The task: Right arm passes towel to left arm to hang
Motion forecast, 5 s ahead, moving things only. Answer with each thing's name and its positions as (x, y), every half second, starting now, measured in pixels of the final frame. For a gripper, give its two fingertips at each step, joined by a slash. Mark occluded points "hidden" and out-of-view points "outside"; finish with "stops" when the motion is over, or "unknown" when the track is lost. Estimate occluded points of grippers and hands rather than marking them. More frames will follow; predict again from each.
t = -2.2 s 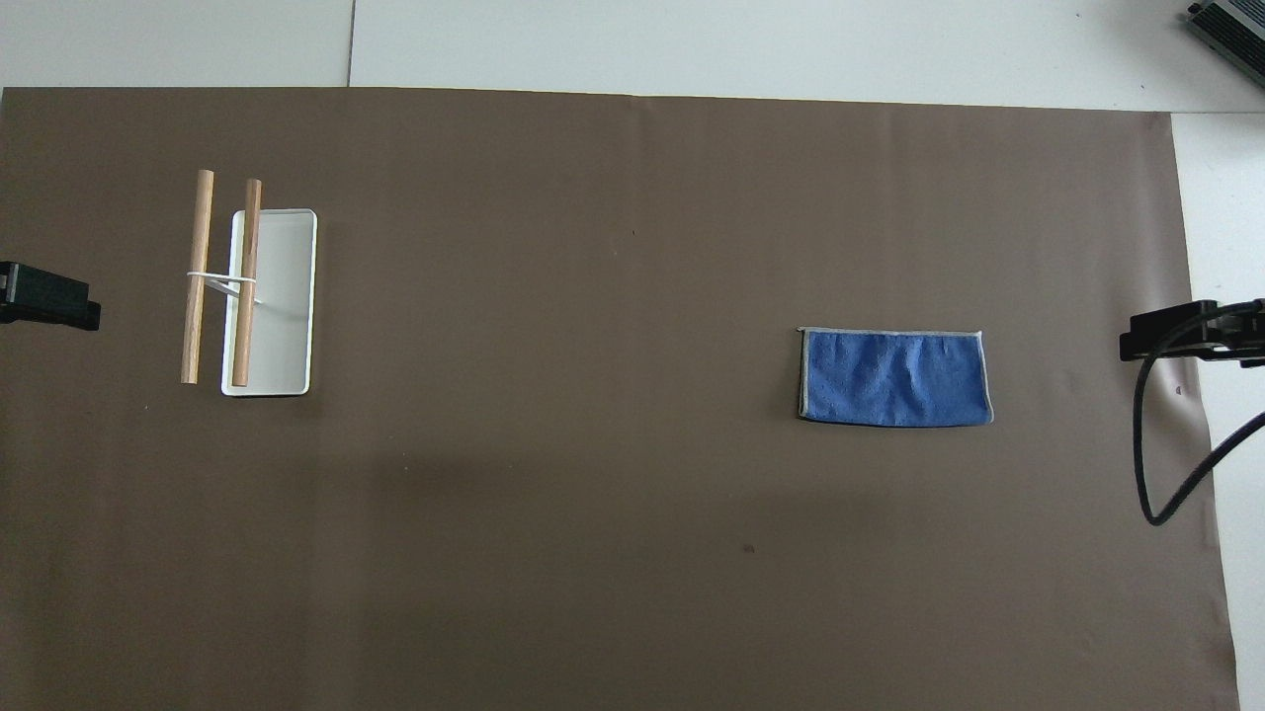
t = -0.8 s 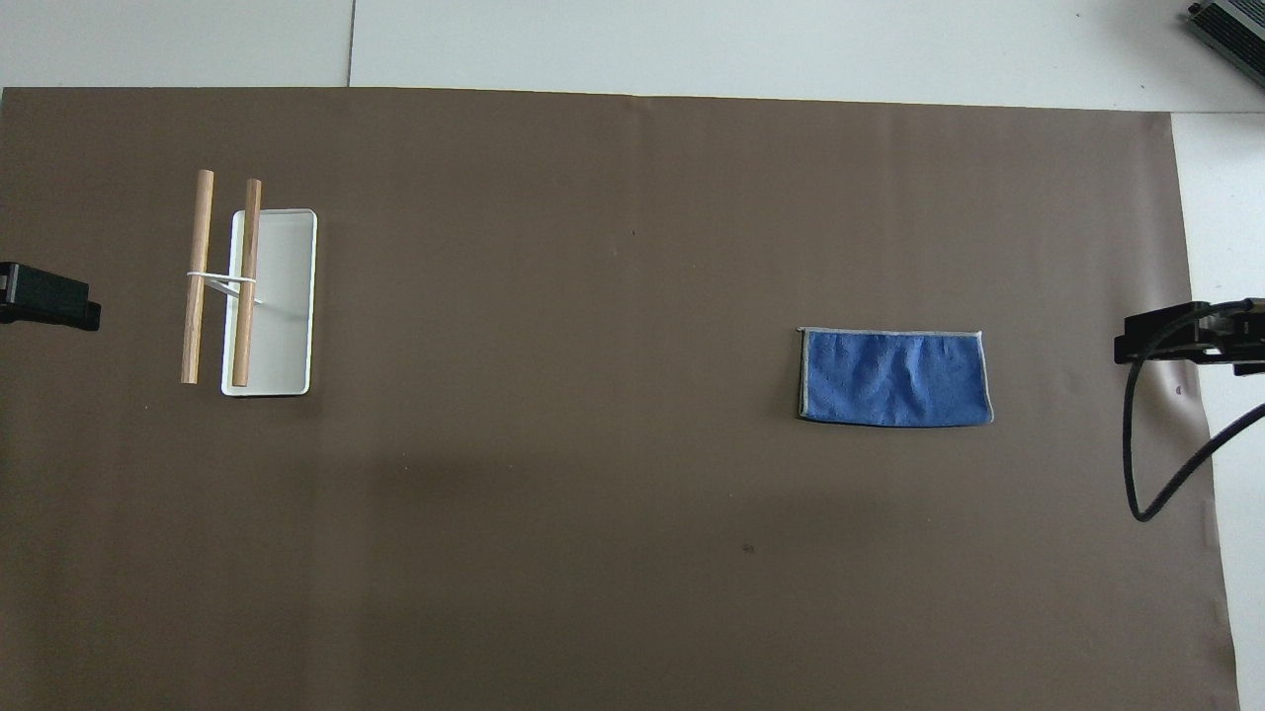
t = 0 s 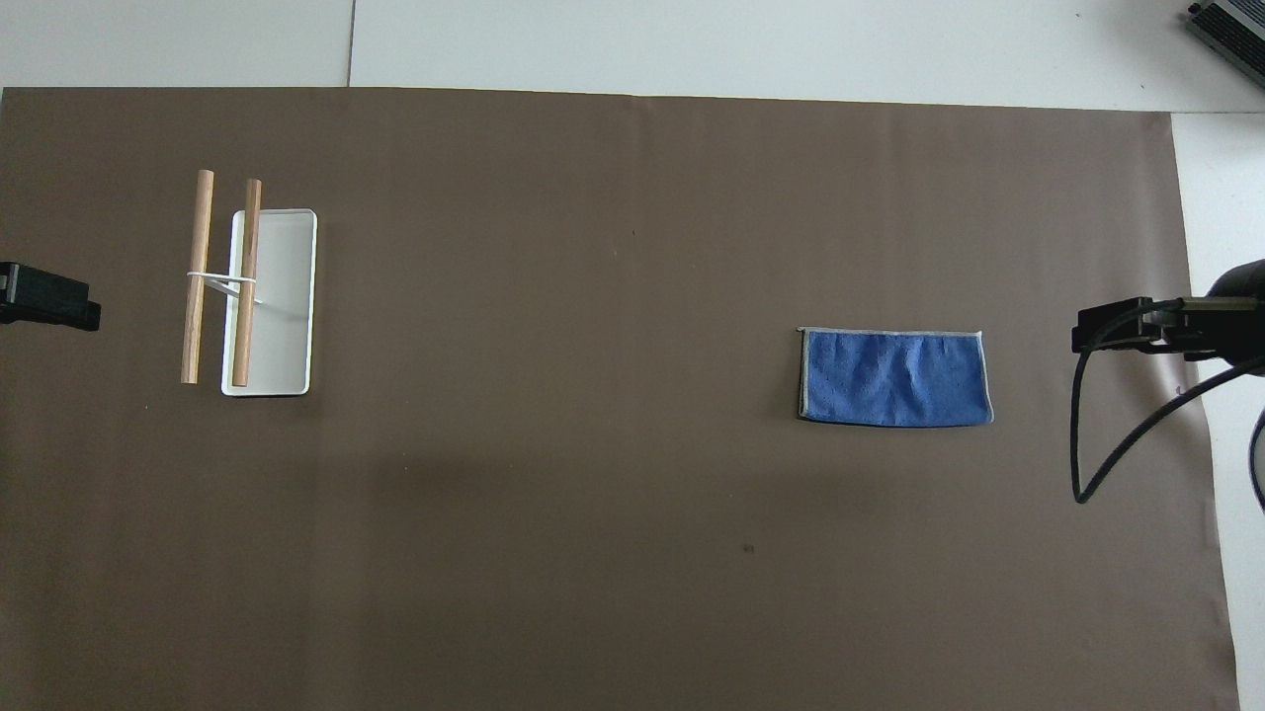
blue towel: (895, 377) (895, 377) (895, 377) (895, 377) (895, 376) (885, 368) (861, 351) (795, 312) (688, 306) (580, 316) (536, 320)
robot's left gripper: (87, 317)/outside (87, 317)/outside (87, 317)/outside (87, 317)/outside (87, 317)/outside (87, 317)/outside (87, 317)/outside (87, 317)/outside (87, 317)/outside (96, 322)/outside (202, 311)/(116, 349)
robot's right gripper: (1186, 348)/(1080, 340) (1061, 329)/(975, 326) (978, 345)/(906, 344) (940, 362)/(872, 366) (937, 368)/(873, 371) (913, 369)/(885, 371) (883, 344)/(880, 344) (823, 295)/(820, 295) (697, 301)/(694, 301) (588, 311)/(586, 309) (535, 312)/(533, 311)

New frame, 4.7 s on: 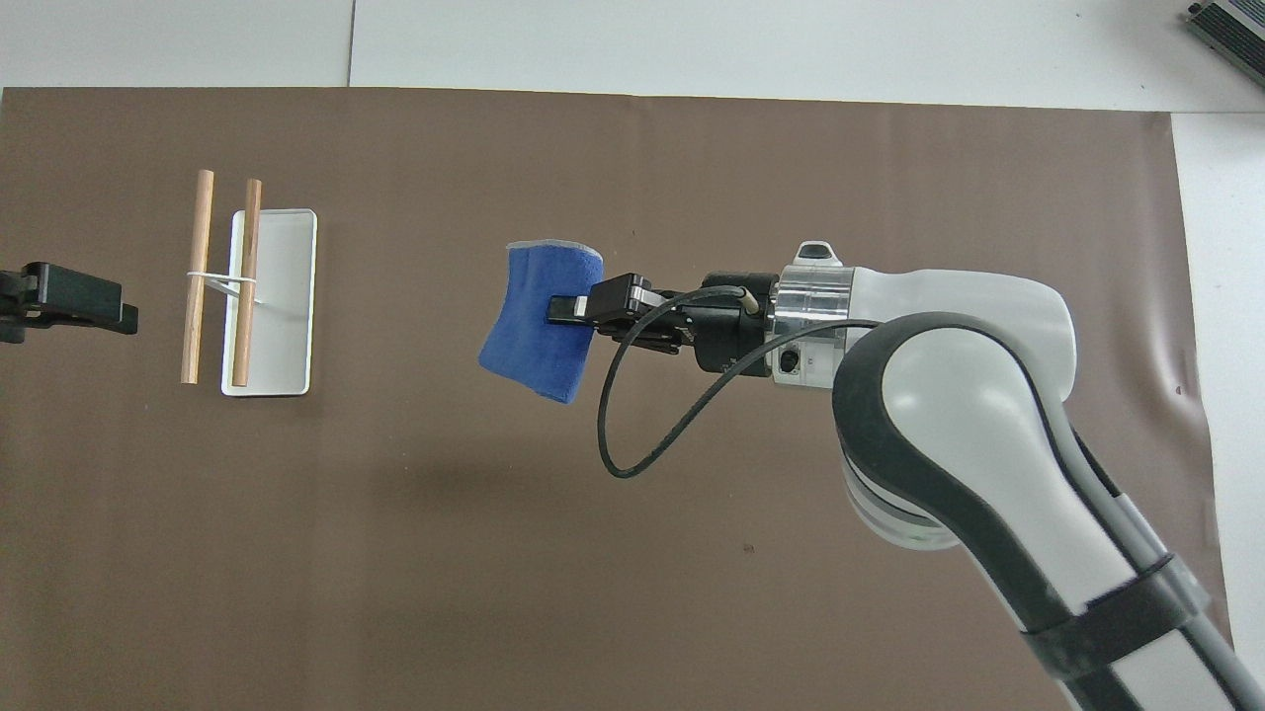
blue towel: (544, 320) (533, 320) (530, 321) (525, 317) (516, 315) (508, 314) (511, 313) (512, 308) (484, 312) (441, 321) (361, 277)
robot's left gripper: (127, 320)/(20, 330) (253, 311)/(180, 363) (365, 284)/(330, 374) (408, 276)/(401, 370) (461, 283)/(467, 374) (458, 266)/(474, 360) (474, 275)/(480, 311) (474, 289)/(474, 292) (449, 281)/(449, 283) (412, 284)/(412, 286) (311, 234)/(312, 236)
robot's right gripper: (554, 311)/(552, 310) (537, 311)/(535, 310) (540, 314)/(538, 312) (538, 315)/(537, 313) (520, 306)/(519, 304) (520, 305)/(519, 303) (520, 305)/(519, 303) (521, 305)/(519, 303) (562, 294)/(544, 273) (703, 276)/(640, 271) (852, 258)/(776, 262)

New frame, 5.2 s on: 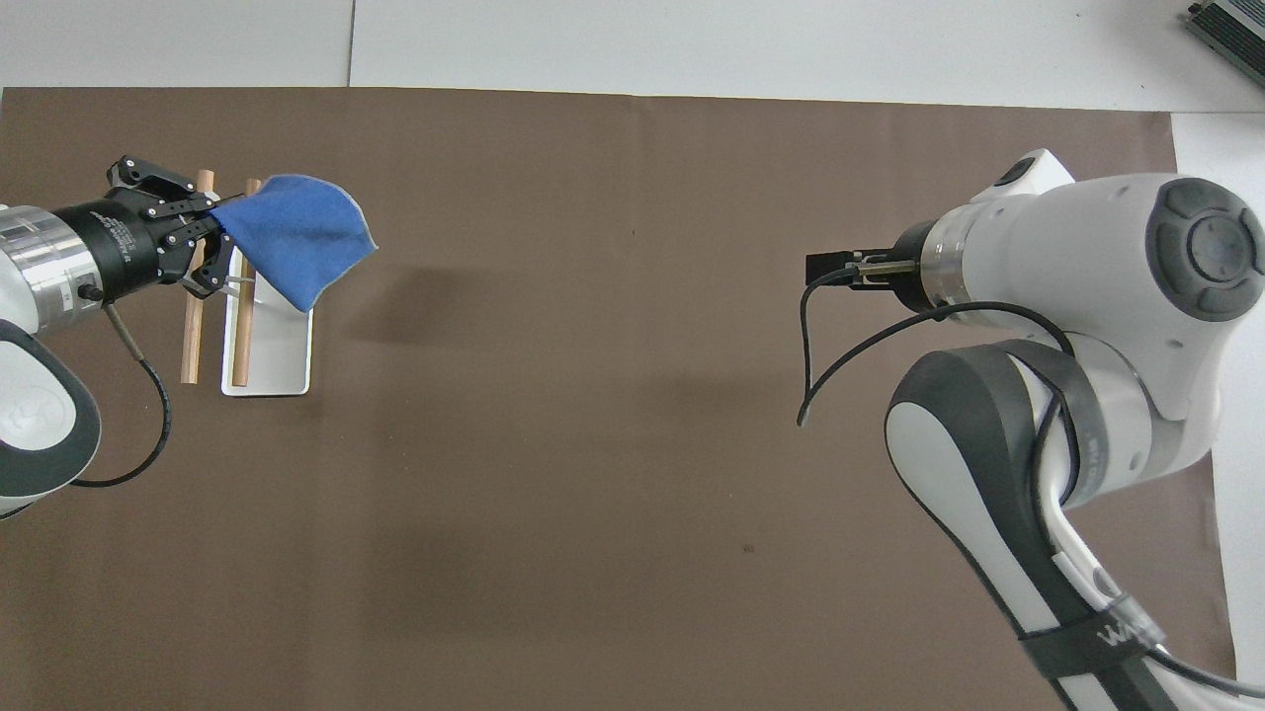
blue towel: (298, 237) (244, 245) (212, 257) (219, 267) (234, 268) stops
robot's left gripper: (244, 204)/(245, 206) (174, 205)/(175, 207) (111, 234)/(113, 236) (80, 244)/(106, 265) (40, 232)/(105, 294) (42, 215)/(104, 290) (173, 206)/(207, 298) (279, 248)/(263, 340) (228, 293)/(138, 335) (152, 290)/(38, 289) (132, 303)/(14, 298)
robot's right gripper: (896, 271)/(815, 270) (1040, 300)/(947, 288) (1201, 342)/(1096, 322) (1224, 351)/(1117, 331) (1213, 350)/(1106, 336) (1211, 350)/(1105, 336) (1195, 347)/(1088, 336) (1190, 347)/(1084, 336) (1210, 343)/(1100, 333) stops

